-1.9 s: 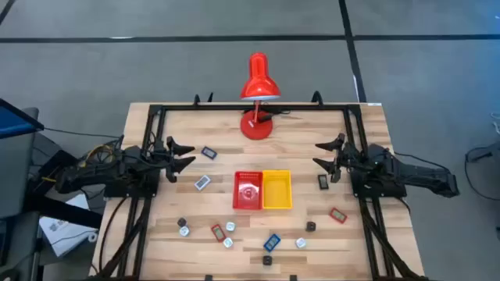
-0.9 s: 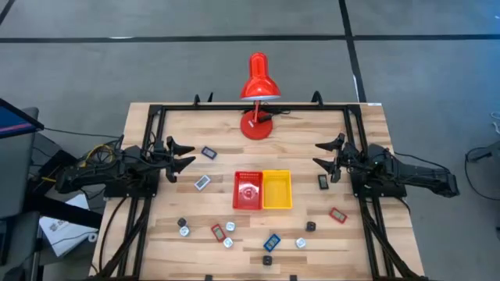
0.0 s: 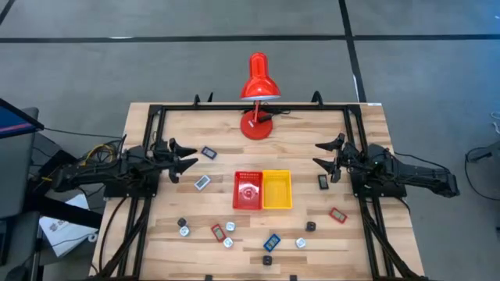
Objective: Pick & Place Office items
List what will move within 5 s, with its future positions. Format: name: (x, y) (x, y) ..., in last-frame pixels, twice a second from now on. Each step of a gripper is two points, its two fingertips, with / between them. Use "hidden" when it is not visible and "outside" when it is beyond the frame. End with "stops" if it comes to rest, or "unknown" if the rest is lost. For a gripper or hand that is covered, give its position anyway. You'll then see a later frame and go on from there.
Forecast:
robot's left gripper: (198, 151)/(199, 160) (202, 155)/(203, 164) (203, 155)/(204, 165) (202, 163)/(201, 174) (200, 164)/(199, 175) (199, 165)/(198, 176) (194, 160)/(193, 172) (197, 162)/(196, 174) (201, 165)/(200, 177) stops

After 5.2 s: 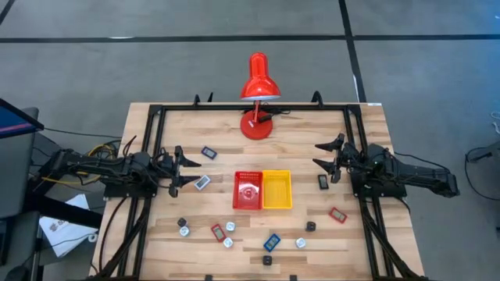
robot's right gripper: (313, 159)/(315, 146) (314, 156)/(316, 143) (313, 161)/(314, 149) (315, 146)/(320, 135) (310, 155)/(321, 148) (320, 171)/(331, 163) (319, 175)/(331, 169) (316, 178)/(329, 173) (316, 182)/(328, 178) (316, 183)/(328, 180) (317, 183)/(323, 181)

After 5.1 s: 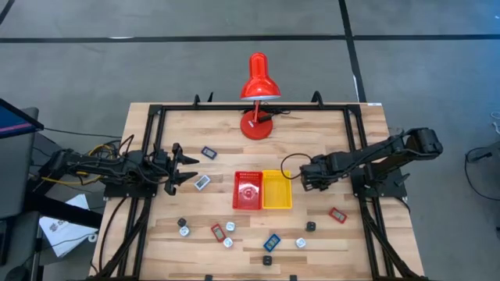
black rectangular eraser: (323, 182) hidden hidden (305, 181) (286, 163) (259, 152) (240, 154) stops
robot's left gripper: (200, 162)/(198, 173) (200, 162)/(198, 173) (200, 162)/(198, 173) (200, 162)/(198, 173) (199, 159)/(197, 170) (210, 159)/(210, 170) (233, 163)/(234, 174) (235, 156)/(238, 167) (237, 154)/(240, 164) (237, 150)/(241, 161) (238, 150)/(242, 160)
robot's right gripper: (317, 182)/(323, 180) (316, 182)/(322, 179) (311, 181)/(316, 178) (301, 177)/(307, 173) (284, 160)/(290, 156) (249, 150)/(254, 144) (234, 155)/(239, 149) stops

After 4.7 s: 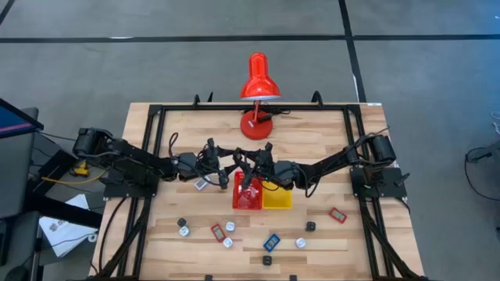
black rectangular eraser: (237, 156) (237, 157) (236, 158) (235, 159) (238, 163) (241, 172) (242, 178) (243, 180) (243, 180) hidden hidden
robot's left gripper: (239, 151)/(243, 161) (239, 150)/(242, 159) (239, 151)/(241, 158) (240, 153)/(241, 156) (240, 156)/(241, 159) (248, 173)/(248, 176) (249, 175)/(249, 178) (249, 178)/(249, 181) (250, 179)/(250, 182) (250, 178)/(250, 182) (242, 173)/(241, 184)
robot's right gripper: (234, 157)/(238, 151) (233, 158)/(238, 152) (233, 159)/(238, 152) (231, 164)/(237, 153) (246, 169)/(254, 157) (265, 184)/(271, 172) (250, 187)/(255, 175) (246, 189)/(249, 178) (242, 188)/(244, 179) (242, 184)/(243, 182) (255, 184)/(255, 182)

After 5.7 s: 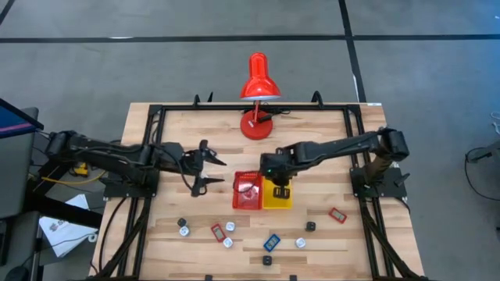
robot's right gripper: (275, 180)/(275, 178) (276, 182)/(276, 180) (278, 182)/(278, 179) (278, 182)/(278, 179) (278, 182)/(278, 179) (278, 182)/(278, 179) (278, 183)/(278, 178) (277, 184)/(277, 175) (302, 194)/(306, 185) (327, 211)/(338, 201) (336, 215)/(349, 203)

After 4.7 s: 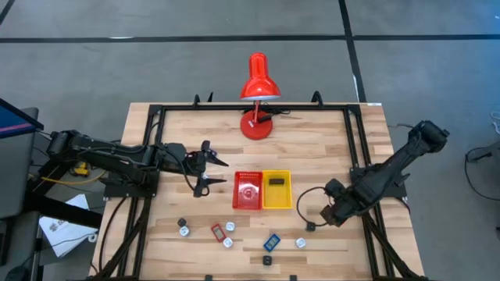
robot's right gripper: (330, 211)/(343, 200) (335, 216)/(348, 205) (336, 217)/(348, 207) (335, 216)/(348, 205) (335, 216)/(346, 206) (333, 218)/(343, 209) (334, 217)/(344, 209) (337, 217)/(348, 209) stops

